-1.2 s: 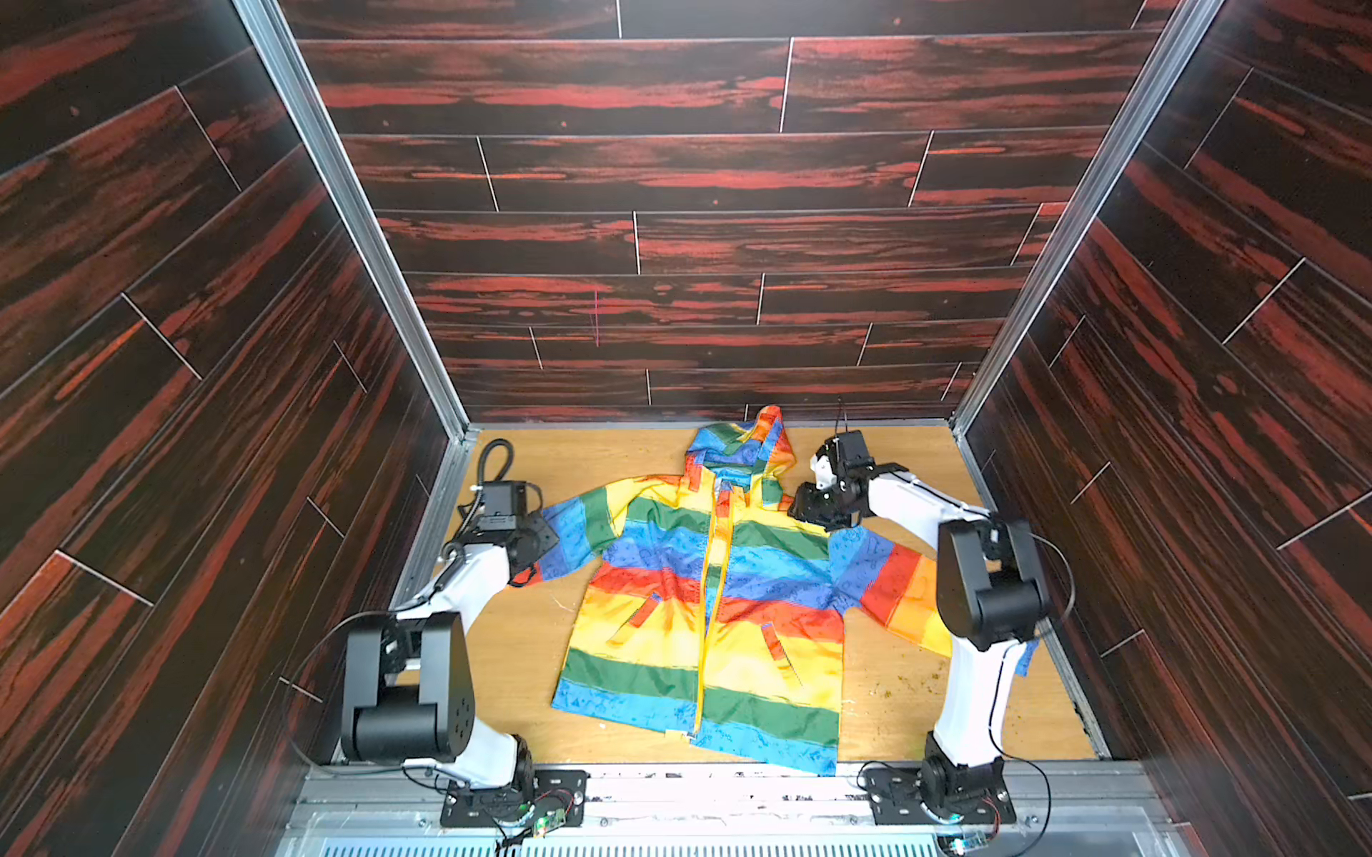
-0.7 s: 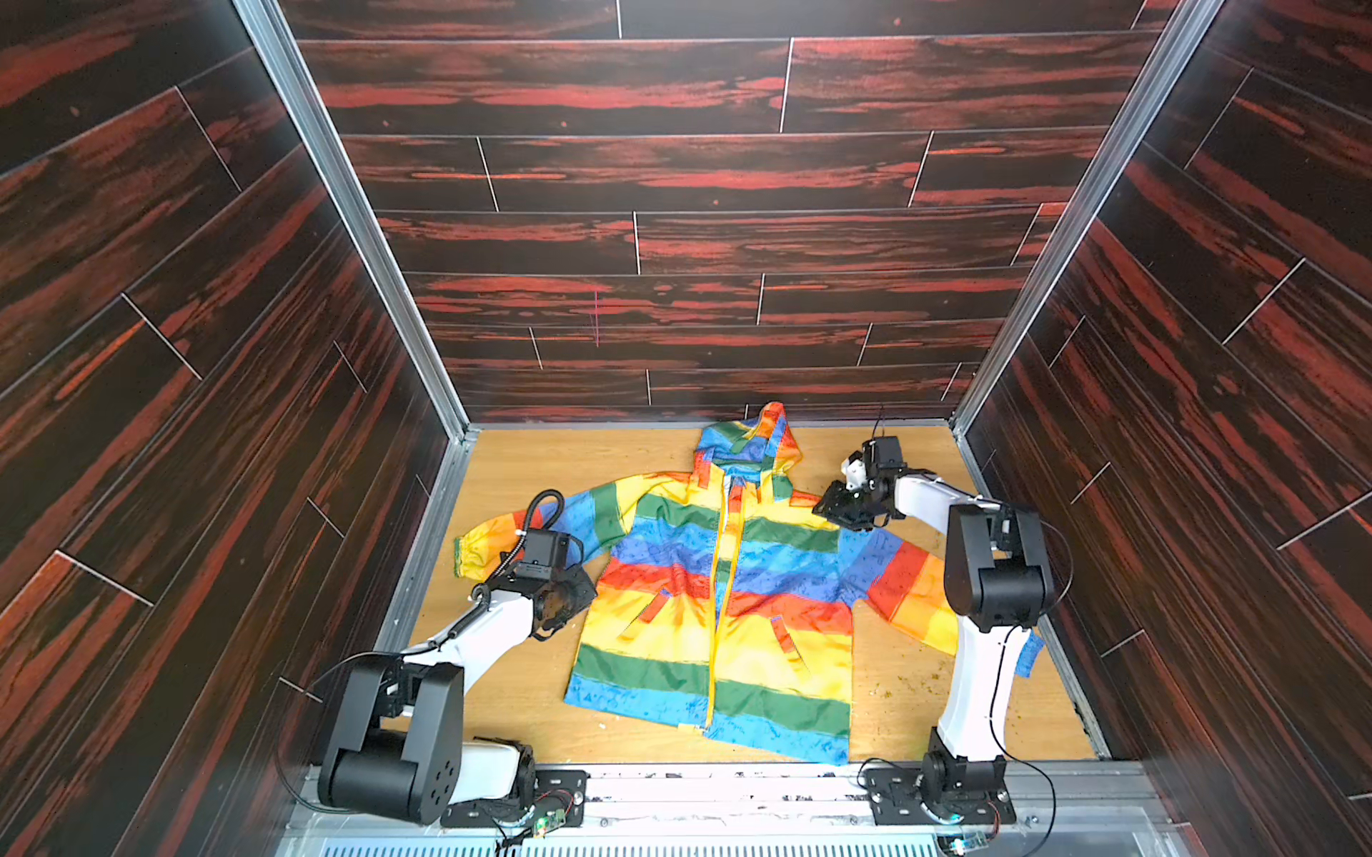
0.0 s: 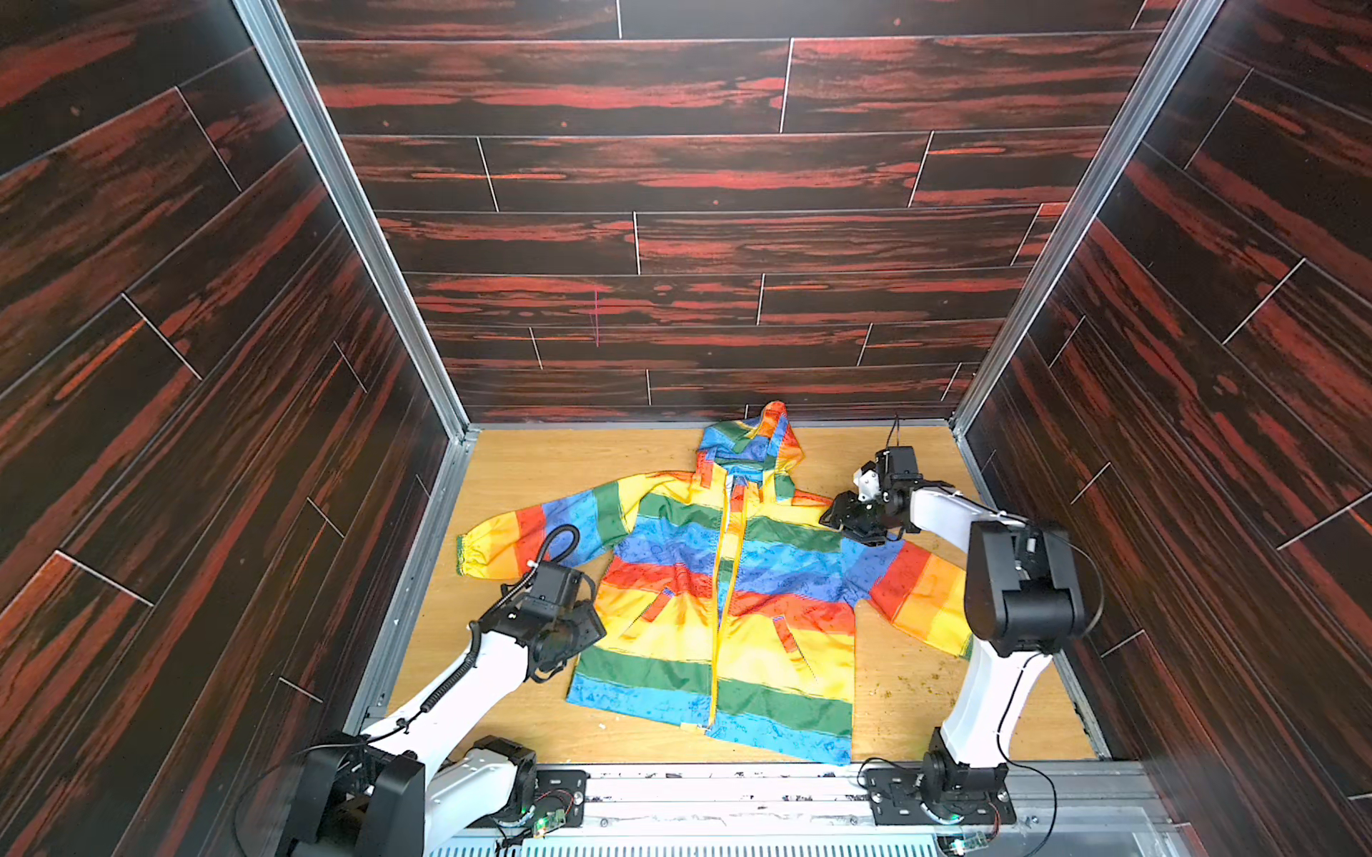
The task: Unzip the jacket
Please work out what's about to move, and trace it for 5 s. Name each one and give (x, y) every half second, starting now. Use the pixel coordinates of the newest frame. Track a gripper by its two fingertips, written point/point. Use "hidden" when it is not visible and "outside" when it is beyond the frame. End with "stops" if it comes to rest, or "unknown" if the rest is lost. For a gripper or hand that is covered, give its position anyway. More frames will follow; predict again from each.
rainbow striped hooded jacket: (733, 596) (733, 596) (725, 613) stops
robot's left gripper: (563, 646)/(596, 625) (571, 666)/(588, 656) (567, 688)/(567, 687) (528, 697)/(577, 659) (543, 630)/(595, 602) (548, 625)/(596, 601) (552, 624)/(593, 604) (550, 629)/(587, 611) (548, 630)/(584, 613) (546, 628)/(583, 610) (557, 609)/(589, 595)
robot's right gripper: (820, 520)/(840, 531) (808, 529)/(831, 538) (808, 494)/(830, 500) (714, 465)/(736, 461) (698, 489)/(716, 481) (696, 503)/(713, 492) (702, 490)/(705, 488) (718, 500)/(719, 499) (712, 469)/(714, 467) (728, 475)/(748, 460) (724, 502)/(731, 500)

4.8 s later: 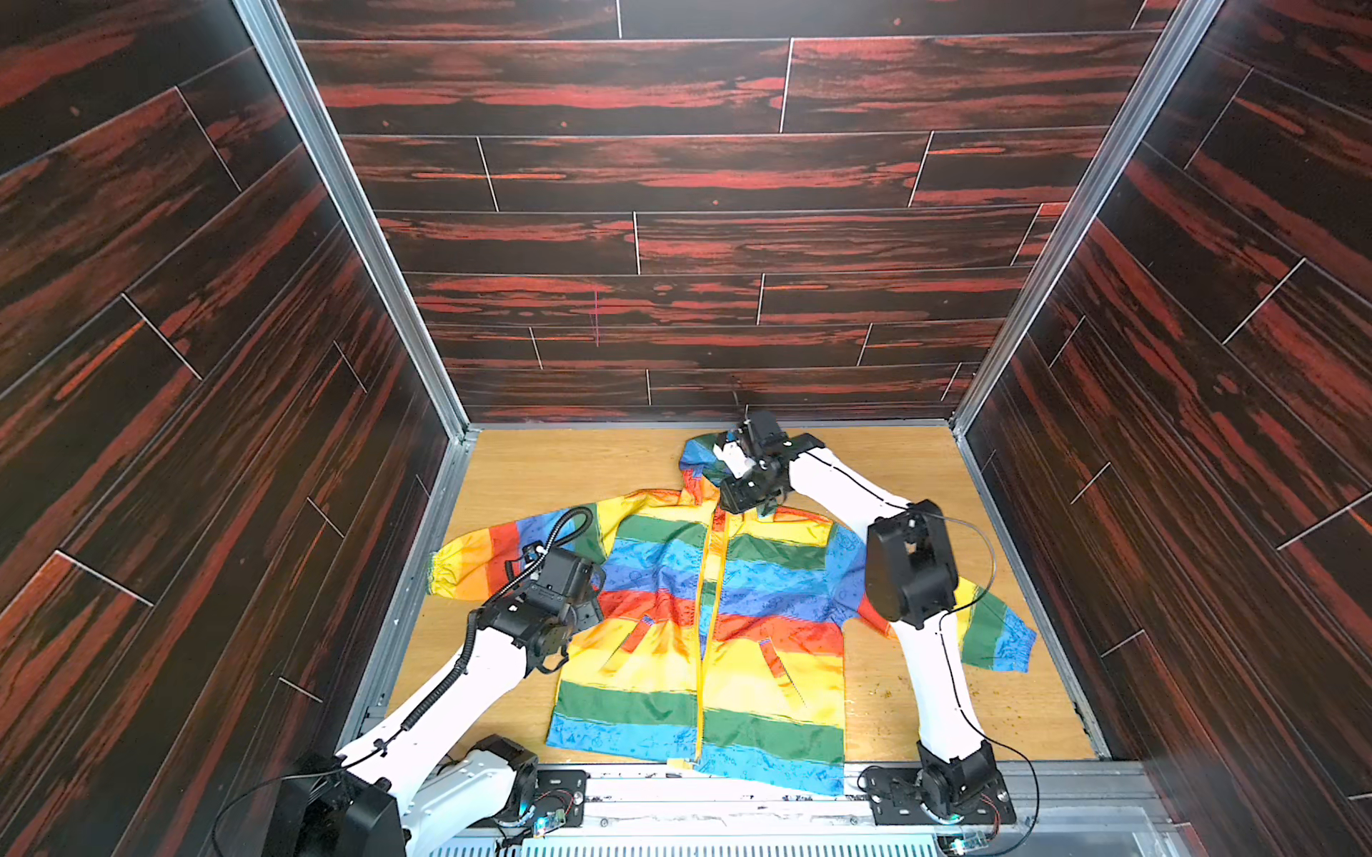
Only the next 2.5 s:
robot's left gripper: (551, 617)/(587, 601) (561, 605)/(592, 593) (553, 581)/(606, 567) (507, 521)/(561, 502) (463, 564)/(517, 538) (468, 572)/(515, 550)
robot's right gripper: (722, 505)/(738, 499) (705, 473)/(710, 472) (731, 510)/(752, 507) (839, 527)/(877, 521) (878, 517)/(915, 521) (890, 550)/(936, 554)

